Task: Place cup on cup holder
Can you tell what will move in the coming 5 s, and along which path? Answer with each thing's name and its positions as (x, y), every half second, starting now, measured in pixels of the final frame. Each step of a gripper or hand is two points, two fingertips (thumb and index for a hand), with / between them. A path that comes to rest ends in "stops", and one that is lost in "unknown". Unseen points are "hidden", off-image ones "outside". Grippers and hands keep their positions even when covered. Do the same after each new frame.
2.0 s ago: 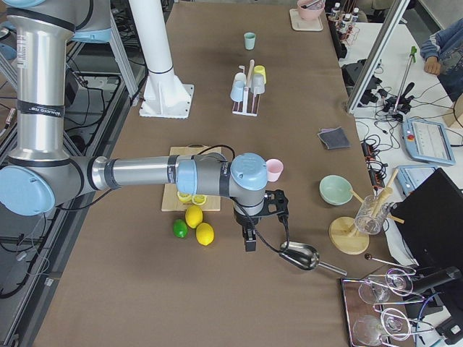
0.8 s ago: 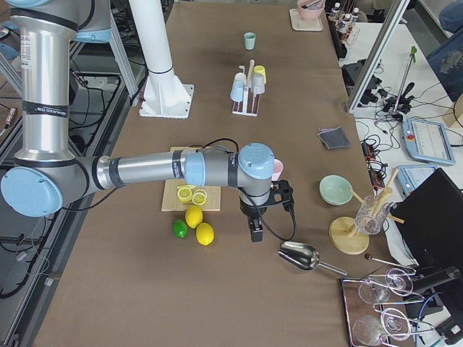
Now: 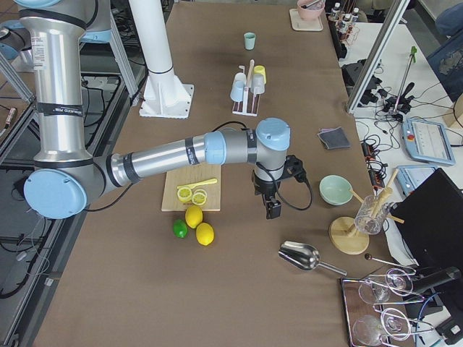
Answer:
person's hand: outside (461, 50)/(462, 56) (461, 50)/(462, 55) (462, 51)/(462, 55) (462, 52)/(462, 56) (462, 53)/(462, 57) (461, 54)/(462, 57) (461, 54)/(462, 59) (460, 57)/(462, 62) stops
robot's left gripper: outside/(256, 3) outside/(256, 3) outside/(256, 3) outside/(260, 3) outside/(271, 6) (278, 7)/(276, 14) (275, 18)/(272, 26) (275, 25)/(272, 33) (270, 32)/(266, 40) (265, 36)/(261, 43) (260, 39)/(258, 46)
robot's right gripper: (256, 198)/(267, 220) (270, 177)/(284, 194) (269, 171)/(286, 183) (260, 167)/(279, 174) (270, 159)/(291, 162) (277, 150)/(300, 152) (271, 144)/(293, 147) (267, 144)/(287, 145) (264, 150)/(284, 150) (263, 154)/(283, 155) (262, 158)/(281, 159)

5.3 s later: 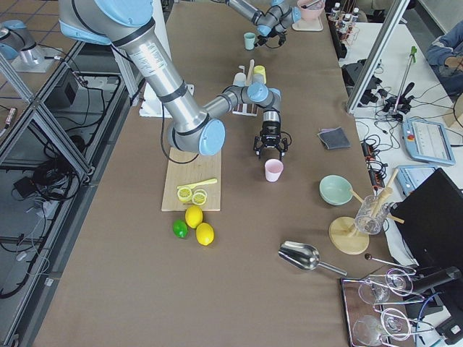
mint green cup: (250, 41) (250, 41) (250, 41) (249, 41) (249, 39) (248, 37) (252, 24) (256, 11) (261, 8) (269, 12) (276, 16)
person's hand: (458, 59)/(461, 64) (457, 59)/(460, 64) (456, 58)/(460, 63) (456, 58)/(459, 63) (456, 56)/(460, 61) (456, 55)/(460, 60) (458, 54)/(461, 58) (460, 53)/(462, 56) (461, 51)/(462, 54) (460, 46)/(462, 50) (460, 41)/(462, 45)
robot's left gripper: (258, 41)/(255, 48) (254, 43)/(251, 50) (251, 44)/(247, 51) (250, 43)/(247, 49) (250, 43)/(246, 48) (248, 40)/(245, 44) (251, 29)/(247, 32) (258, 13)/(255, 18) (257, 6)/(252, 12) (267, 13)/(262, 20) (280, 21)/(274, 27)
robot's right gripper: (260, 160)/(279, 161) (259, 163)/(278, 164) (259, 165)/(279, 166) (260, 166)/(279, 167) (262, 168)/(281, 168) (262, 171)/(282, 171) (262, 173)/(281, 173) (262, 175)/(281, 175) (261, 176)/(281, 176) stops

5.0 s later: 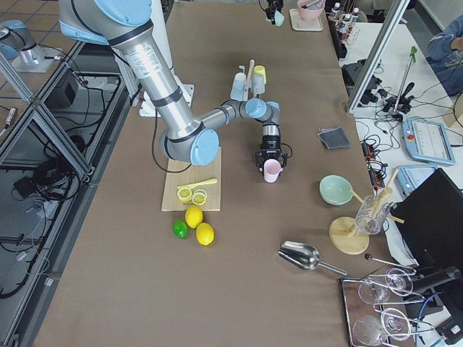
pink cup: (272, 171) (279, 169) (286, 166) (292, 164) (292, 147) (291, 128) (291, 116) (291, 107) (290, 100) (290, 94) (292, 91)
mint green cup: (277, 17) (274, 17) (271, 18) (268, 19) (260, 25) (251, 31) (245, 32) (241, 30) (236, 30) (232, 32) (230, 35)
robot's left gripper: (281, 21)/(275, 27) (284, 17)/(277, 22) (286, 17)/(279, 21) (277, 19)/(270, 24) (270, 21)/(264, 25) (262, 28)/(256, 32) (250, 35)/(245, 39) (249, 31)/(244, 34) (244, 29)/(238, 32) (241, 31)/(234, 34) (240, 33)/(234, 37)
robot's right gripper: (264, 177)/(279, 177) (272, 177)/(288, 178) (278, 176)/(293, 178) (287, 170)/(301, 174) (298, 149)/(309, 156) (295, 126)/(303, 134) (291, 116)/(298, 125) (291, 103)/(298, 113) (291, 93)/(299, 103) (287, 87)/(295, 97) (287, 82)/(297, 91)

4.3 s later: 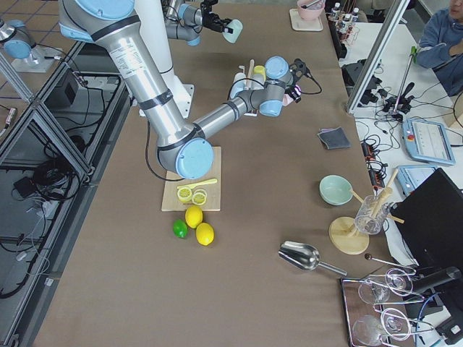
pink cup: (290, 95) (291, 92) (292, 89) (291, 82) (284, 76) (276, 78) (268, 79) (262, 81) (261, 84) (260, 86) (259, 88)
mint green cup: (232, 31) (230, 34) (228, 37) (227, 41) (228, 44) (235, 46) (242, 49) (247, 52) (248, 53) stops
robot's left gripper: (241, 30)/(235, 34) (240, 33)/(234, 36) (237, 37)/(230, 41) (234, 41)/(227, 45) (235, 43)/(226, 47) (242, 50)/(234, 54) (248, 51)/(240, 55) (255, 51)/(248, 56) (257, 53)/(250, 58) stops
robot's right gripper: (288, 89)/(296, 99) (287, 83)/(296, 93) (289, 80)/(299, 89) (287, 73)/(299, 81) (279, 67)/(292, 73) (268, 63)/(281, 68) (260, 64)/(272, 69) (261, 67)/(273, 72) stops

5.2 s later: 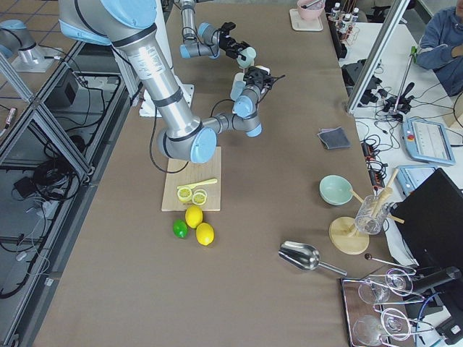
mint green cup: (247, 57) (246, 58) (246, 59) (247, 60) (246, 63) (244, 66) (243, 70) stops
robot's left gripper: (255, 56)/(247, 61) (254, 58)/(246, 63) (254, 59)/(247, 64) (255, 59)/(247, 64) (255, 57)/(246, 64) (258, 52)/(248, 59) (274, 30)/(265, 37) (299, 9)/(293, 20) (307, 11)/(305, 25) (290, 15)/(287, 27) (276, 9)/(274, 19)
robot's right gripper: (258, 70)/(270, 74) (254, 73)/(266, 76) (252, 75)/(264, 78) (252, 76)/(263, 80) (250, 76)/(266, 82) (252, 75)/(269, 81) (265, 75)/(282, 81) (279, 88)/(295, 98) (297, 115)/(309, 129) (310, 152)/(313, 169) (288, 190)/(286, 211)

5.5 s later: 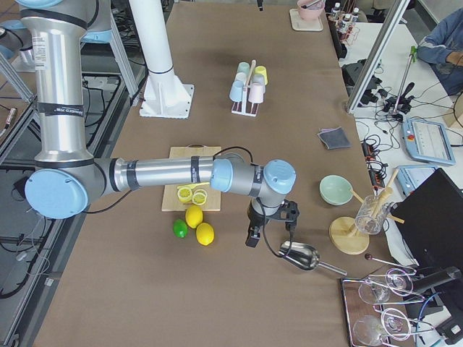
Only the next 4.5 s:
person's hand: (459, 56)/(462, 61) (460, 53)/(462, 58) (460, 50)/(462, 55) (460, 45)/(462, 50) (461, 39)/(462, 43) (456, 45)/(457, 50) (447, 63)/(446, 70) outside outside outside
robot's left gripper: (260, 5)/(260, 13) (253, 2)/(256, 8) outside/(260, 6) outside/(255, 6) stops
robot's right gripper: (249, 221)/(246, 245) (239, 234)/(237, 260) (238, 240)/(237, 266) (243, 238)/(242, 264) stops

